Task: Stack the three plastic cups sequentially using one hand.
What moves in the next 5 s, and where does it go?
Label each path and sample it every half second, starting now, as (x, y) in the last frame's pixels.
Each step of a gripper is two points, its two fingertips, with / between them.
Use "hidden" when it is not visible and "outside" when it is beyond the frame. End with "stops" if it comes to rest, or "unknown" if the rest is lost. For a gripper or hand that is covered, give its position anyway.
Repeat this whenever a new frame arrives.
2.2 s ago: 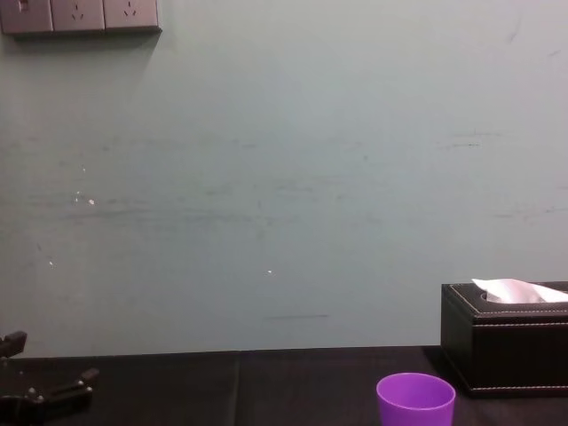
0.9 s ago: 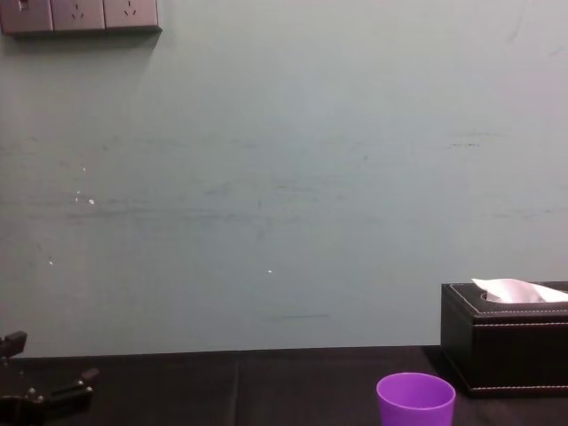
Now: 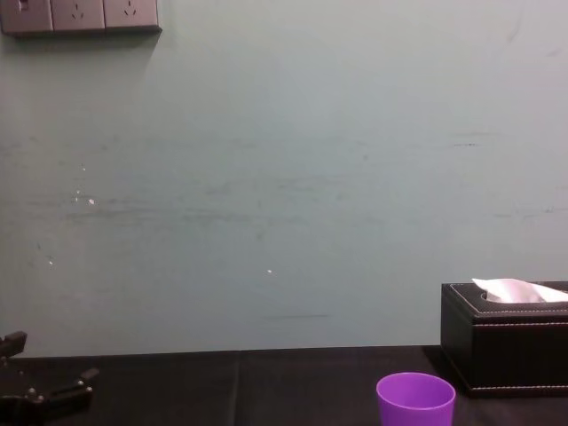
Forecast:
blue plastic cup: hidden hidden (524, 424) (521, 354) (488, 319) (449, 321) (430, 331) (423, 337) (421, 341) (419, 346) (415, 354)
right gripper: outside outside outside (490, 352)/(522, 320) (454, 312)/(489, 284) (416, 316)/(454, 287) (396, 327)/(437, 297) (390, 333)/(431, 304) (388, 339)/(430, 309) (387, 344)/(429, 314) (383, 351)/(426, 321)

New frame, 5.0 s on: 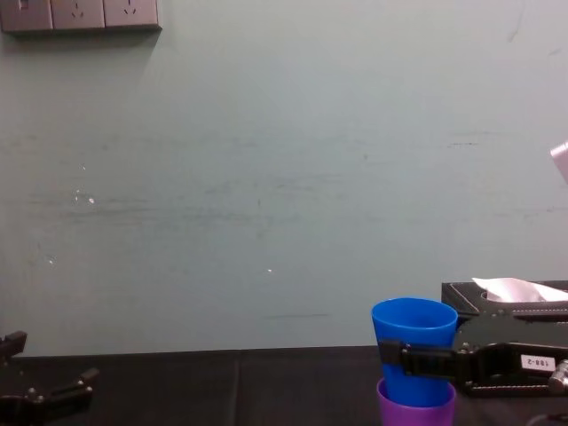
blue plastic cup: (415, 354) (416, 358) (418, 372) (416, 414) stops
right gripper: (383, 351)/(426, 321) (385, 353)/(428, 325) (386, 358)/(427, 328) (384, 360)/(427, 326) (397, 363)/(439, 325) (441, 397)/(474, 342) (439, 424)/(472, 415) outside outside outside outside

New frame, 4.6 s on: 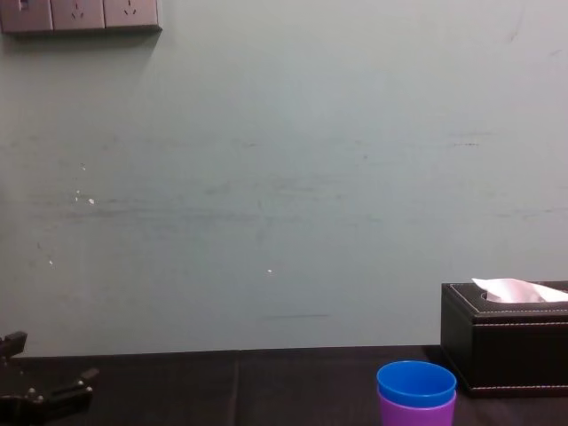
yellow-green plastic cup: hidden hidden hidden hidden hidden hidden hidden hidden (380, 410) (410, 335) (426, 295)
right gripper: outside outside outside outside outside outside outside outside (344, 411)/(390, 376) (380, 334)/(421, 301) (400, 294)/(437, 263)

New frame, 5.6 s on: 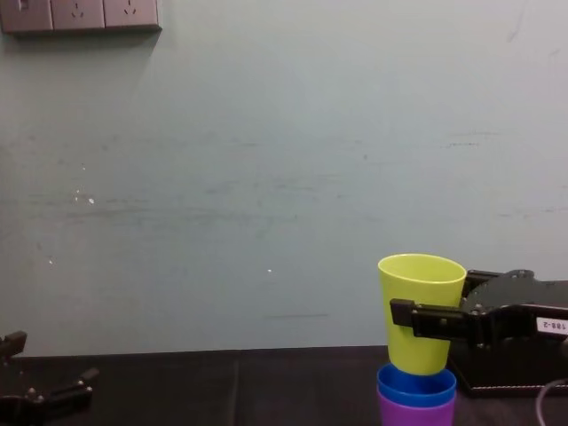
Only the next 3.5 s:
yellow-green plastic cup: (421, 311) (416, 324) (414, 332) (414, 344) (414, 349) (416, 399) stops
right gripper: (395, 311)/(430, 280) (390, 324)/(426, 292) (389, 333)/(424, 301) (389, 346)/(426, 314) (389, 350)/(428, 319) (385, 355)/(434, 319) (396, 349)/(445, 316) (480, 341)/(536, 318)

